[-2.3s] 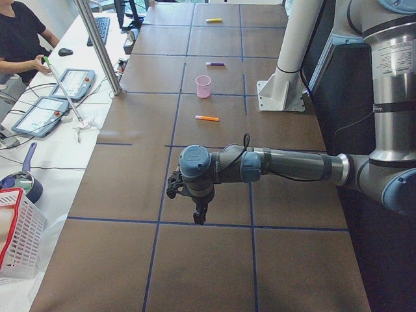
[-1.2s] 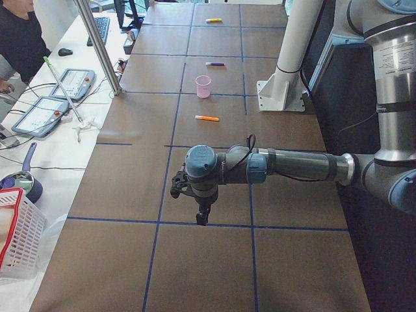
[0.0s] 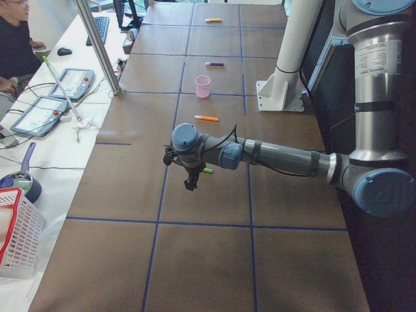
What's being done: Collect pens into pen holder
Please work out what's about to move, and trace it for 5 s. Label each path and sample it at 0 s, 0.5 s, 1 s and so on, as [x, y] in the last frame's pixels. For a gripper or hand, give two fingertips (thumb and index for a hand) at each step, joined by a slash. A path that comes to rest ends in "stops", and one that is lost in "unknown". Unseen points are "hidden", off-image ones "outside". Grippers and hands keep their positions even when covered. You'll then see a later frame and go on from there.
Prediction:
green highlighter pen: [200, 169] [200, 169] [200, 169] [200, 169] [199, 165] [199, 162] [197, 132] [196, 89] [198, 67] [197, 62] [196, 66]
human hand on the left: [16, 84]/[15, 93] [26, 70]/[25, 77] [35, 56]/[35, 61] [45, 41]/[45, 44] stops
robot's left gripper: [196, 184]/[204, 165] [192, 174]/[199, 159] [191, 175]/[198, 161] [195, 174]/[200, 165] [196, 173]/[200, 166] [197, 169]/[199, 166] [193, 142]/[195, 139] [191, 93]/[193, 91] [196, 69]/[198, 67] [195, 58]/[197, 56] [194, 67]/[195, 65]

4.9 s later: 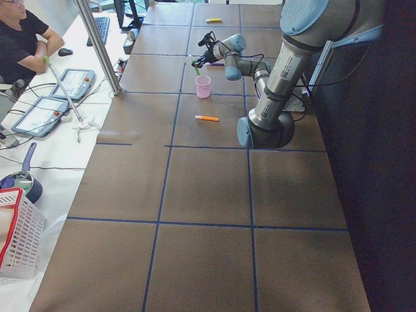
green highlighter pen: [194, 65] [199, 68] [202, 81] [203, 86] stops
robot's left gripper: [193, 65]/[194, 63] [197, 70]/[199, 68] [198, 72]/[202, 67] [198, 67]/[205, 57] [187, 74]/[195, 64] [179, 101]/[186, 90] [180, 118]/[187, 105] [181, 130]/[186, 116] [185, 138]/[189, 125] stops
robot's right gripper: [227, 7]/[224, 3] [227, 7]/[225, 3] [227, 7]/[225, 3] [226, 7]/[224, 3] [221, 10]/[220, 6] [217, 13]/[217, 9] [212, 16]/[212, 12] [211, 21]/[210, 16] [211, 23]/[211, 18] [212, 25]/[211, 21] [213, 25]/[212, 23]

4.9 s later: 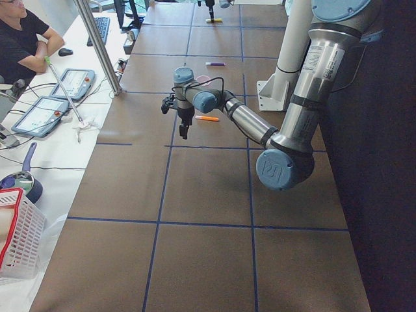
yellow highlighter pen: [214, 20] [213, 20] [213, 19] [208, 22] [203, 28] [201, 39] [202, 49] [203, 57] [203, 63] [204, 75] [204, 86]
robot's right gripper: [213, 25]/[212, 22] [212, 25]/[212, 23] [212, 24]/[212, 23] [206, 21]/[205, 20] [201, 32]/[201, 31] [198, 41]/[198, 41] [198, 50]/[198, 50] [202, 56]/[202, 56] [201, 64]/[201, 63] [198, 69]/[198, 68] [200, 70]/[200, 66]

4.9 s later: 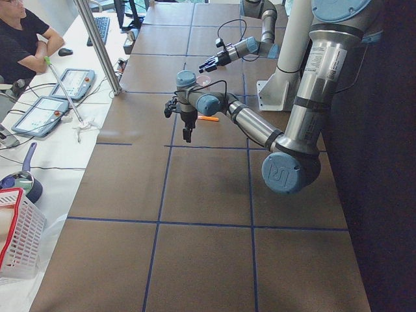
orange highlighter pen: [207, 118] [207, 118] [207, 118] [207, 118] [207, 118] [207, 118] [207, 118] [207, 118] [205, 110] [203, 101] [201, 88]
robot's left gripper: [189, 142]/[193, 129] [191, 129]/[196, 116] [202, 118]/[206, 106] [205, 117]/[208, 106] [205, 118]/[206, 108] [205, 120]/[206, 113] [205, 122]/[206, 115] [205, 121]/[206, 117] [205, 121]/[205, 119] [203, 111]/[203, 109] [197, 89]/[197, 86]
robot's right gripper: [198, 72]/[199, 68] [203, 62]/[202, 57] [207, 51]/[206, 47] [205, 39]/[206, 36] [207, 28]/[208, 24] [210, 21]/[210, 17] [213, 16]/[212, 11] stops

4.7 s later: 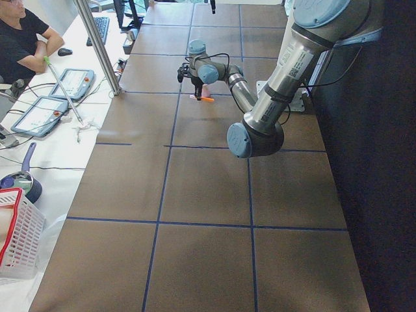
orange highlighter pen: [202, 98] [201, 81] [200, 70] [199, 73] [200, 79] [203, 87] [203, 87] hidden hidden hidden hidden
robot's left gripper: [201, 103]/[201, 101] [198, 80]/[198, 78] [197, 71]/[198, 69] [196, 74]/[196, 71] [196, 76]/[198, 69] [192, 70]/[197, 58] [186, 90]/[192, 77] [188, 110]/[193, 96] [193, 115]/[197, 101] [193, 116]/[197, 102] [192, 121]/[196, 107]
robot's right gripper: [214, 16]/[213, 10] [214, 16]/[213, 10] [214, 16]/[213, 10] [214, 16]/[213, 10] [214, 16]/[213, 10] [214, 16]/[213, 10] [213, 25]/[213, 19] [211, 44]/[213, 39] [210, 63]/[213, 57] [212, 71]/[215, 64] [212, 70]/[214, 65]

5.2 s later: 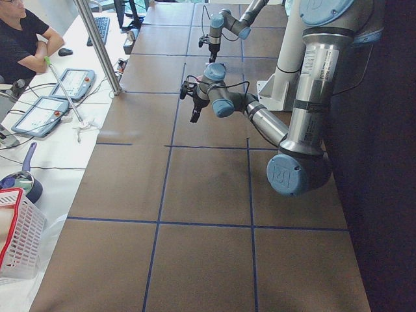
purple highlighter pen: [215, 64] [213, 62] [210, 60] [207, 57] [205, 59] [201, 60] [199, 64] [199, 73] [203, 86] stops
robot's left gripper: [192, 122]/[196, 108] [192, 123]/[195, 109] [192, 124]/[195, 110] [188, 136]/[194, 123] [187, 156]/[196, 143] [191, 167]/[200, 154] [193, 170]/[201, 156] [193, 170]/[201, 156] [193, 169]/[201, 155] [191, 171]/[200, 157] [187, 179]/[197, 163]
robot's right gripper: [211, 69]/[213, 65] [211, 67]/[212, 66] [210, 65]/[211, 64] [204, 58]/[204, 57] [201, 59]/[202, 58] [199, 59]/[199, 58] [193, 62]/[194, 60] [195, 67]/[195, 66] [197, 68]/[198, 64] [201, 62]/[202, 56] [196, 50]/[197, 44]

